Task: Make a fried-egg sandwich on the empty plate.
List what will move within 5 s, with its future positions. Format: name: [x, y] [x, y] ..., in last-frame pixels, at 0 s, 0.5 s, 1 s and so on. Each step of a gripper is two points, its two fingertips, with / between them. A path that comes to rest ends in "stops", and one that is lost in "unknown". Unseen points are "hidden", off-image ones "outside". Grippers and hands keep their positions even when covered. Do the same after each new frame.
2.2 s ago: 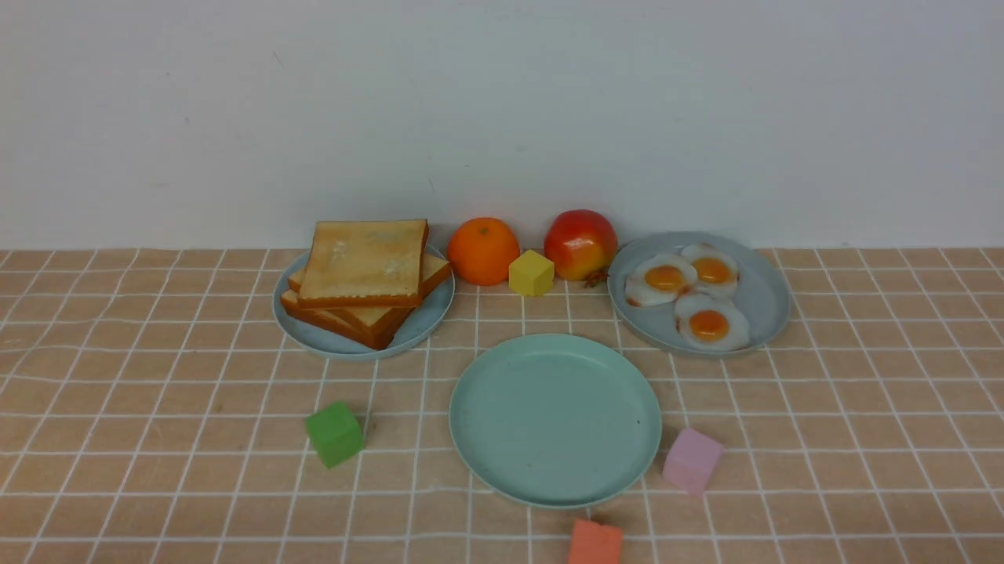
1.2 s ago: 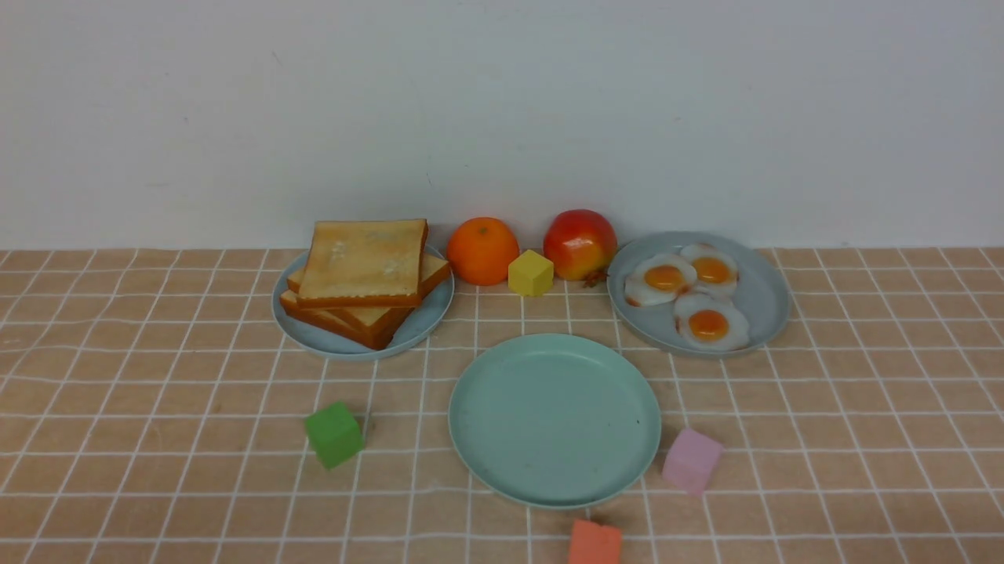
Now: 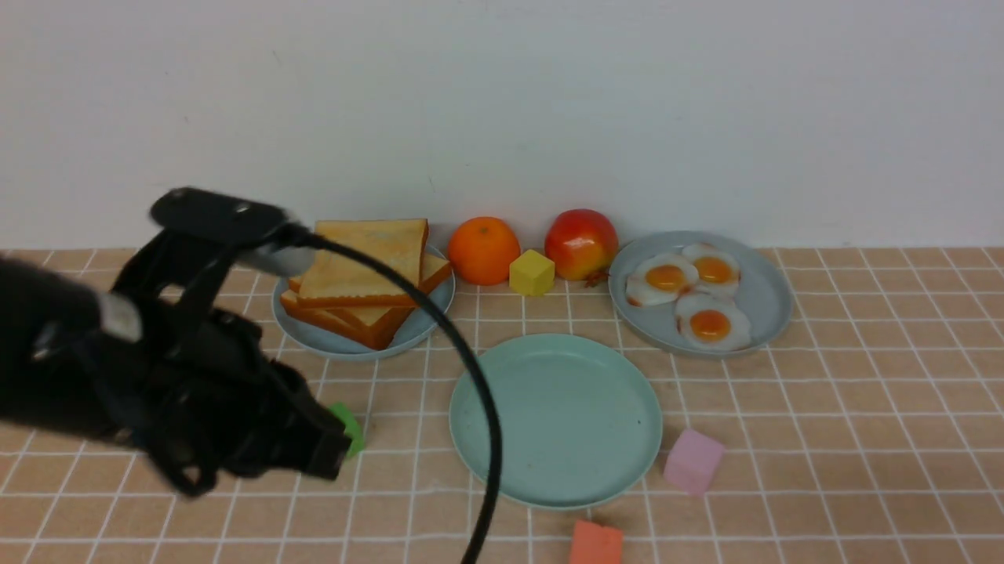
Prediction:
toast slice: [364, 262] [364, 262] [364, 262] [364, 262] [363, 259] [410, 249] [510, 341] [555, 405] stops
robot's left gripper: [327, 439]/[327, 439] [358, 302]/[358, 302] [353, 266]/[365, 295] [365, 266]/[373, 313] [366, 282]/[369, 307] [376, 267]/[378, 275] [570, 388]/[575, 397] [579, 426]/[585, 441] [590, 271]/[618, 295] [335, 299]/[335, 299] [226, 346]/[226, 346]
robot's right gripper: outside outside outside outside outside outside outside outside [923, 415]/[976, 407] [739, 311]/[780, 318] [692, 263]/[725, 275]

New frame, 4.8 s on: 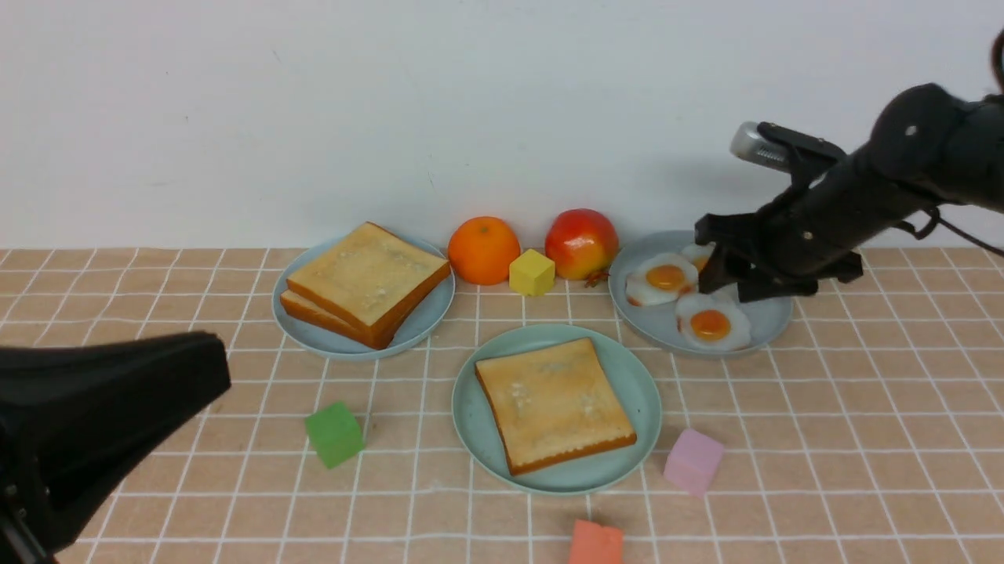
fried egg: [660, 279] [660, 279] [660, 279] [657, 275] [651, 268] [639, 272] [601, 317] [563, 361] [551, 388] [553, 398] [554, 406]
robot's left gripper: [221, 357]/[221, 357] [253, 336]/[253, 336] [256, 336]/[256, 336] [256, 337]/[256, 337] [256, 336]/[256, 336] [253, 332]/[254, 332] [243, 342]/[244, 344] [223, 367]/[226, 369] [221, 365]/[226, 369] [304, 462]/[308, 465] [367, 278]/[367, 278]
robot's right gripper: [702, 284]/[739, 293] [675, 262]/[706, 274] [671, 265]/[702, 278] [675, 263]/[698, 274] [680, 269]/[686, 272] [681, 222]/[688, 225] [690, 250]/[697, 252] [575, 341]/[582, 342] [569, 363]/[591, 367] [706, 314]/[725, 313] [936, 392]/[937, 392]

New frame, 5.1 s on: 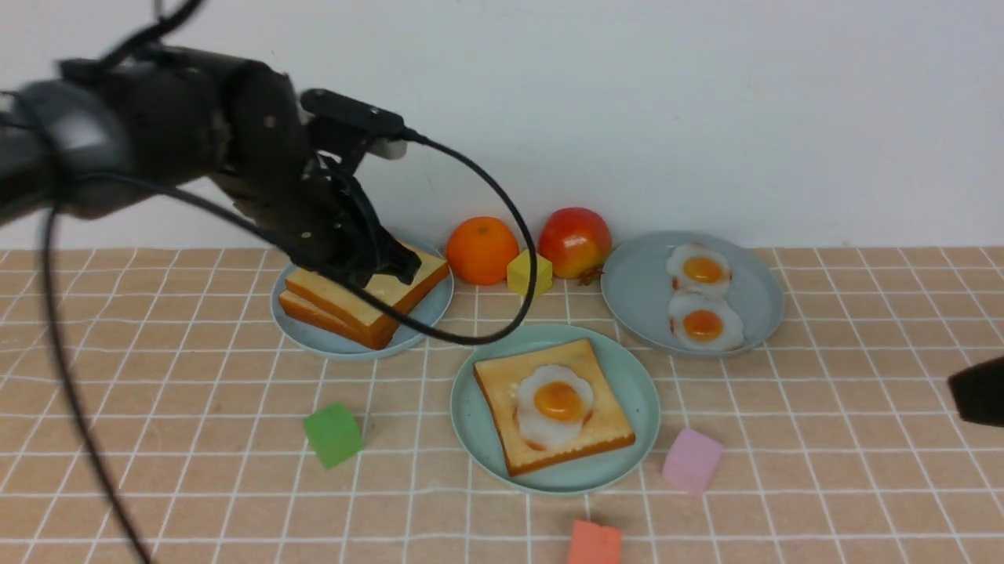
toast slice: [367, 277] [367, 277] [364, 276] [385, 287] [515, 369] [554, 379] [557, 382] [559, 391] [559, 397] stops
robot's left gripper: [368, 278]/[369, 278] [367, 273]/[405, 297] [370, 286]/[403, 312] [375, 275]/[382, 280] [525, 364]/[532, 373] [561, 421]/[564, 432] [563, 392]/[566, 402] [566, 428]/[570, 438] [559, 428]/[568, 455] [575, 319]/[603, 351] [286, 335]/[286, 335]
robot's right gripper: [963, 393]/[965, 393] [1002, 392]/outside [999, 393]/[1002, 392] [1002, 414]/outside outside outside outside outside outside outside outside

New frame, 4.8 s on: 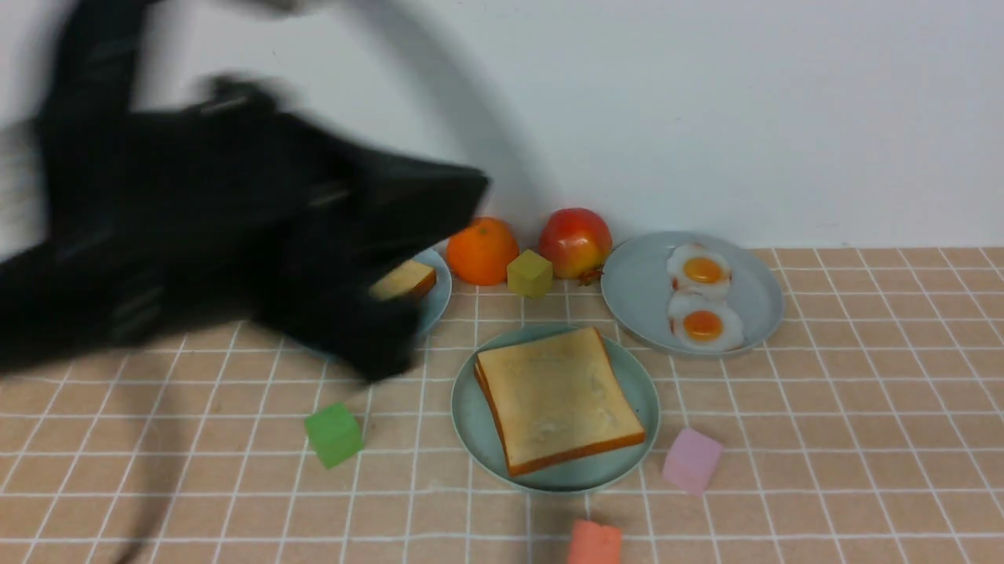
robot's left gripper: [457, 201]/[457, 201] [183, 463]/[183, 463] [218, 553]/[218, 553] [222, 562]/[222, 562] [224, 562]/outside [223, 562]/outside [120, 484]/[120, 484] outside stops

